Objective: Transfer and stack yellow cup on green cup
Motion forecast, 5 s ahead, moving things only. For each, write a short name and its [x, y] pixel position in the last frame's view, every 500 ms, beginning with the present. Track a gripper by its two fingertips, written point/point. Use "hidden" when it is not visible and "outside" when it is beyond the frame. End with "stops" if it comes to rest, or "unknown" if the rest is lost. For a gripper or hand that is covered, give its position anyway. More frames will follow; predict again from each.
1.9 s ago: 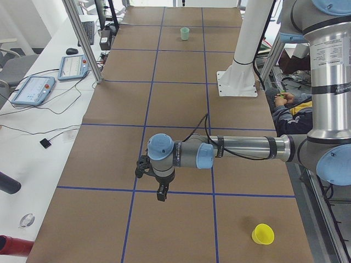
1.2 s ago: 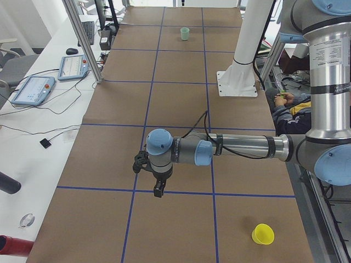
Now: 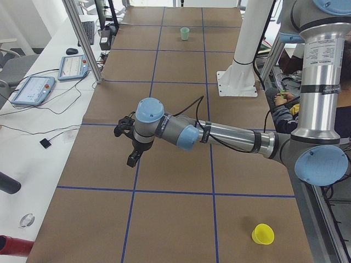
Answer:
robot's left gripper: [133, 164]/[144, 149] [135, 171]/[141, 153] [136, 187]/[133, 171] [156, 219]/[143, 206] [182, 239]/[161, 230] [212, 239]/[188, 241] [235, 224]/[215, 236] [237, 220]/[224, 236] [242, 213]/[234, 231] [252, 214]/[246, 234] [259, 226]/[255, 247]
robot's right gripper: [183, 10]/[182, 5] [184, 10]/[183, 6] [186, 11]/[185, 6] [187, 11]/[187, 7] stops

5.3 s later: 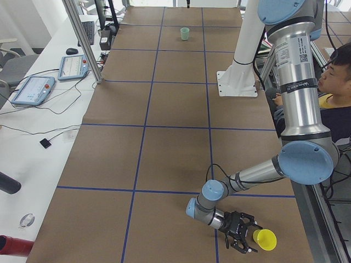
yellow cup: [265, 239] [265, 241] [267, 243] [271, 246] [277, 251] [272, 258] [242, 260] [212, 262] [172, 244] [132, 218] [123, 190]
robot's left gripper: [262, 230]/[258, 252] [264, 231]/[260, 253] [267, 233]/[263, 254] [270, 237]/[267, 253] [276, 242]/[272, 259] [281, 251]/outside [259, 260]/outside outside [170, 254]/[155, 247] [137, 219]/[127, 207] [127, 189]/[124, 176]

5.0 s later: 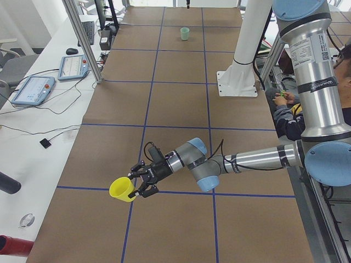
yellow cup: [123, 190] [128, 154] [140, 124] [154, 97] [169, 70] [175, 64] [178, 62] [182, 60] [182, 56] [181, 54] [179, 51]
robot's left gripper: [127, 189]/[124, 176] [129, 163]/[132, 150] [132, 126]/[140, 117] [146, 89]/[156, 84] [163, 71]/[174, 68] [169, 65]/[179, 62] [171, 65]/[181, 62] [177, 65]/[186, 60] [178, 62]/[187, 57] [174, 54]/[184, 52] [174, 52]/[183, 51]
robot's right gripper: [188, 12]/[188, 8] [189, 12]/[188, 8] [188, 11]/[188, 8] [187, 9]/[186, 6] [183, 5]/[181, 2] [175, 0]/outside [167, 1]/outside [160, 11]/[158, 10] [162, 25]/[161, 24] [166, 33]/[167, 31] [170, 37]/[171, 34]

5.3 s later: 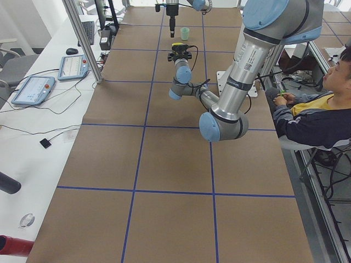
yellow cup: [178, 49] [178, 49] [178, 49] [178, 49] [178, 49] [178, 49] [174, 47] [168, 43] [163, 36] [158, 28] [158, 22]
robot's left gripper: [173, 52]/[183, 51] [174, 52]/[183, 51] [173, 52]/[183, 51] [173, 52]/[183, 51] [174, 52]/[183, 51] [174, 52]/[183, 51] [173, 52]/[184, 51] [170, 54]/[184, 52] [160, 68]/[173, 65] [136, 93]/[148, 87] [119, 127]/[132, 119]
robot's right gripper: [174, 40]/[174, 37] [176, 44]/[176, 41] [177, 48]/[176, 45] [179, 50]/[177, 47] [179, 50]/[177, 48] [176, 49]/[176, 48] [174, 47]/[174, 47] [166, 41]/[166, 40] [157, 30]/[157, 30] [156, 24]/[156, 24] [158, 22]/[158, 22]

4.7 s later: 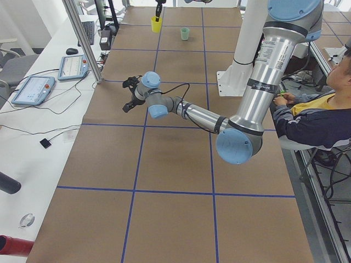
yellow cup: [156, 24] [159, 21] [163, 18] [170, 14] [177, 17] [180, 19] [181, 21] [182, 25] [184, 28] [185, 30] [185, 31]
robot's left gripper: [127, 109]/[139, 102] [114, 139]/[127, 129] [119, 177]/[130, 161] [134, 193]/[144, 175] [139, 195]/[148, 177] [139, 194]/[148, 176] stops
robot's right gripper: [157, 24]/[157, 23] [158, 22]/[158, 21] [163, 17]/[163, 17] [171, 14]/[171, 13] [179, 17]/[179, 17] [180, 20]/[180, 20] [182, 24]/[182, 24] [184, 25]/[184, 25] [185, 26]/[185, 26] [185, 27]/[185, 26] [184, 27]/[183, 23]

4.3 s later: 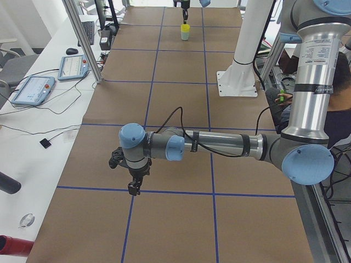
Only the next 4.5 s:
robot's left gripper: [138, 193]/[147, 175] [138, 193]/[147, 175] [140, 188]/[148, 170] [149, 191]/[157, 173] [155, 196]/[162, 177] [158, 197]/[165, 178] [160, 199]/[166, 180] stops
robot's right gripper: [185, 26]/[185, 26] [185, 28]/[184, 25] [181, 21]/[181, 17] [186, 15]/[186, 11] [189, 15]/[190, 11] [188, 14]/[189, 9] [186, 8]/[186, 3] stops

